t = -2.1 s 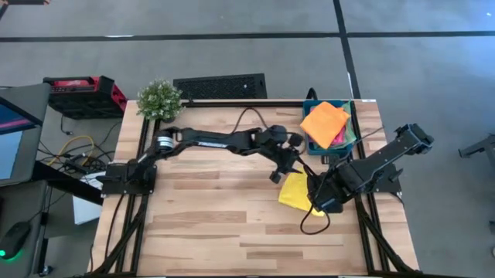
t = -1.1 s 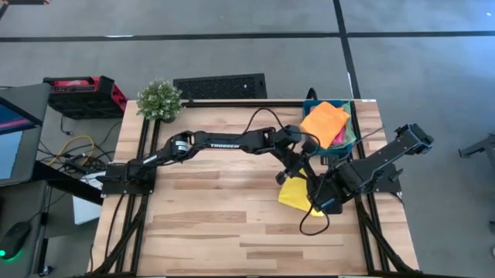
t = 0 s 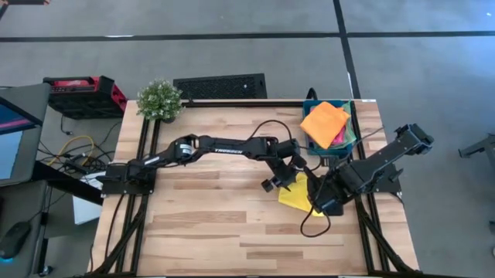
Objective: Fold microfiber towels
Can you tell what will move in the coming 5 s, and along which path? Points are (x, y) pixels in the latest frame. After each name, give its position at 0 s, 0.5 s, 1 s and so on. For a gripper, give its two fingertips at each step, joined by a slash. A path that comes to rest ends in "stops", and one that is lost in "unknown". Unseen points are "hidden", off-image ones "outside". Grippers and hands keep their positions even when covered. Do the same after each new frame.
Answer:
yellow microfiber towel: (306, 192) (298, 187) (279, 176) (250, 168) (235, 165) stops
robot's left gripper: (296, 188)/(291, 192) (288, 182)/(288, 182) (270, 169)/(270, 169) (246, 143)/(246, 143) (242, 142)/(242, 142) (241, 146)/(241, 146) stops
robot's right gripper: (323, 184)/(323, 184) (325, 182)/(325, 182) (318, 173)/(318, 173) (309, 146)/(309, 146) (277, 159)/(278, 155) (254, 166)/(256, 155) (244, 166)/(246, 157) (238, 167)/(240, 157) (237, 170)/(240, 160) (235, 165)/(238, 156) (237, 167)/(237, 166)

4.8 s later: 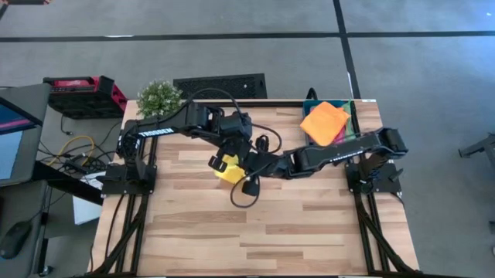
yellow microfiber towel: (234, 165) (236, 165) (241, 161) (234, 150) (235, 150) (236, 150) (237, 151) (237, 151) (239, 150) (249, 137) (258, 111)
robot's left gripper: (241, 149)/(241, 149) (236, 148)/(236, 148) (235, 140)/(235, 140) (236, 121)/(236, 121) (239, 124)/(239, 124) (242, 128)/(242, 128) (244, 128)/(244, 128) (244, 127)/(244, 127) (237, 130)/(237, 130) (244, 117)/(244, 117) (252, 80)/(252, 80)
robot's right gripper: (236, 164)/(237, 162) (241, 166)/(241, 166) (275, 144)/(275, 144) (283, 131)/(284, 130) (263, 145)/(265, 137) (254, 150)/(256, 140) (252, 153)/(253, 143) (252, 149)/(252, 145) (260, 142)/(260, 142) (276, 117)/(276, 117) (283, 90)/(283, 90)

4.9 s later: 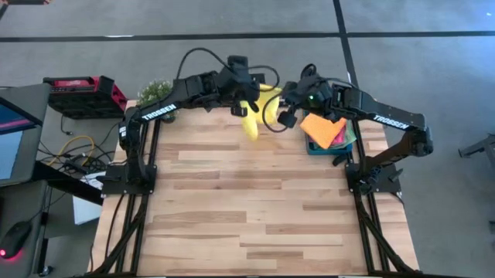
yellow microfiber towel: (260, 107) (252, 128) (251, 157) (250, 164) (250, 162) (248, 161) (249, 159) stops
robot's left gripper: (251, 83)/(251, 83) (249, 122)/(249, 122) (246, 160)/(246, 160) (245, 187)/(245, 187) (245, 174)/(245, 174) (245, 157)/(245, 157) (247, 146)/(247, 146) (245, 141)/(246, 147) (243, 143)/(243, 151) (223, 172)/(222, 180) (218, 166)/(218, 174)
robot's right gripper: (281, 92)/(281, 92) (284, 118)/(284, 118) (282, 160)/(282, 160) (279, 187)/(279, 186) (278, 174)/(278, 174) (277, 156)/(277, 156) (278, 145)/(278, 145) (279, 145)/(281, 139) (280, 148)/(284, 139) (278, 178)/(279, 168) (277, 187)/(277, 176)

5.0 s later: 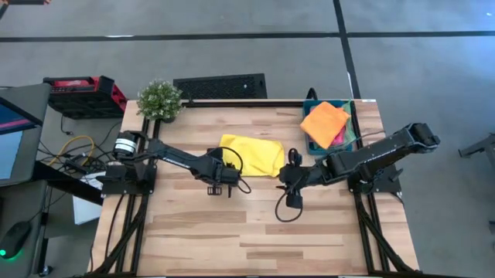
yellow microfiber towel: (251, 156) (256, 155) (261, 154) (261, 155) (259, 158) (260, 159) (266, 159) (273, 159) (278, 159) stops
robot's left gripper: (218, 166)/(218, 174) (221, 168)/(221, 169) (242, 163)/(242, 163) (242, 160)/(242, 160) (234, 172)/(234, 172) (237, 170)/(237, 170) (254, 157)/(254, 157) (263, 157)/(263, 157) (270, 158)/(270, 158) (273, 155)/(272, 157) (274, 154)/(272, 157)
robot's right gripper: (277, 187)/(277, 176) (277, 186)/(277, 176) (279, 186)/(280, 176) (282, 176)/(284, 166) (278, 170)/(280, 162) (279, 170)/(282, 162) (277, 170)/(280, 163) (277, 170)/(279, 162) (282, 176)/(284, 167) (284, 176)/(286, 167) (277, 165)/(281, 156)

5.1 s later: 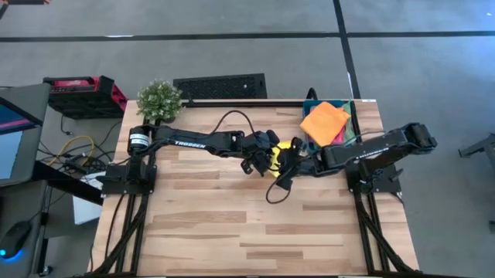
yellow microfiber towel: (278, 159) (278, 159) (278, 160) (278, 160) (279, 160) (279, 161) (281, 160) (289, 157) (293, 161) stops
robot's left gripper: (274, 154)/(272, 157) (275, 154)/(272, 157) (268, 146)/(266, 149) (253, 149)/(251, 153) (251, 150)/(250, 153) (250, 151)/(248, 155) (244, 153)/(242, 157) (251, 164)/(250, 167) (252, 164)/(250, 167) (250, 165)/(248, 168) (247, 167)/(245, 171)
robot's right gripper: (275, 164)/(279, 155) (275, 166)/(278, 158) (278, 173)/(279, 164) (279, 167)/(281, 158) (275, 165)/(277, 156) (275, 163)/(276, 160) (285, 154)/(285, 153) (298, 154)/(299, 154) (310, 164)/(310, 163) (310, 171)/(317, 166) (311, 172)/(321, 165)

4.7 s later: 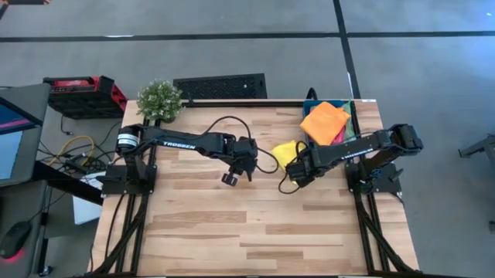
yellow microfiber towel: (294, 161) (294, 162) (295, 162) (293, 162) (287, 163) (291, 150) (306, 136) (319, 129) stops
robot's left gripper: (248, 165)/(246, 169) (246, 168)/(245, 172) (245, 170)/(243, 173) (244, 170)/(243, 173) (244, 170)/(242, 174) (241, 171)/(239, 175) (241, 171)/(239, 175) (241, 171)/(239, 175) (240, 171)/(238, 175) (237, 168)/(236, 171) (227, 154)/(227, 155)
robot's right gripper: (311, 172)/(321, 166) (308, 172)/(317, 166) (306, 171)/(315, 165) (305, 171)/(313, 164) (303, 167)/(303, 167) (297, 160)/(297, 160) (325, 134)/(325, 134) (338, 124)/(338, 124) (336, 127)/(342, 123) (334, 134)/(342, 129) (322, 133)/(323, 132)

